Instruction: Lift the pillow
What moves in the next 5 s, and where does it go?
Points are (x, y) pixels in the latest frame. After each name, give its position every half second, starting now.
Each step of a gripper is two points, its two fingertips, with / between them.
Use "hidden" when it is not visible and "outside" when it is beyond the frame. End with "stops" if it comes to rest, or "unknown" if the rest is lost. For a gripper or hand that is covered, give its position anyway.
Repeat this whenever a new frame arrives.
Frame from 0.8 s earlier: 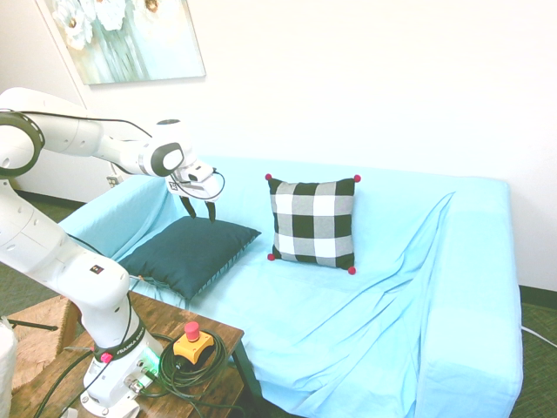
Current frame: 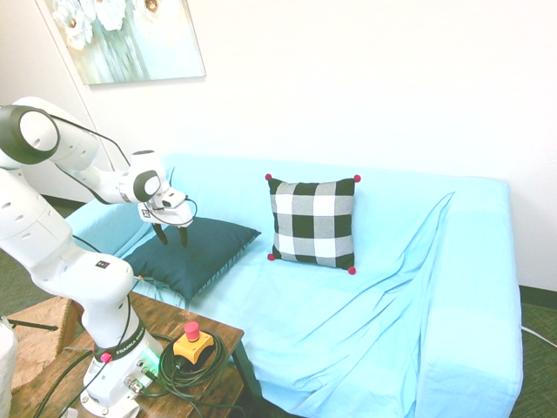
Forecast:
teal striped pillow: (190, 253) (190, 253) (190, 253) (190, 253) (196, 246) (201, 225) (212, 210) (223, 202) (225, 199) (225, 199) (219, 200)
gripper: (183, 247)/(166, 244) (158, 271)/(141, 267) (146, 288)/(131, 284) (158, 295)/(144, 291) (174, 276)/(159, 273) (187, 238)/(172, 236) (203, 204)/(188, 203) (221, 185)/(207, 185) (226, 177)/(212, 177) (224, 175)/(210, 174) (218, 182)/(203, 181)

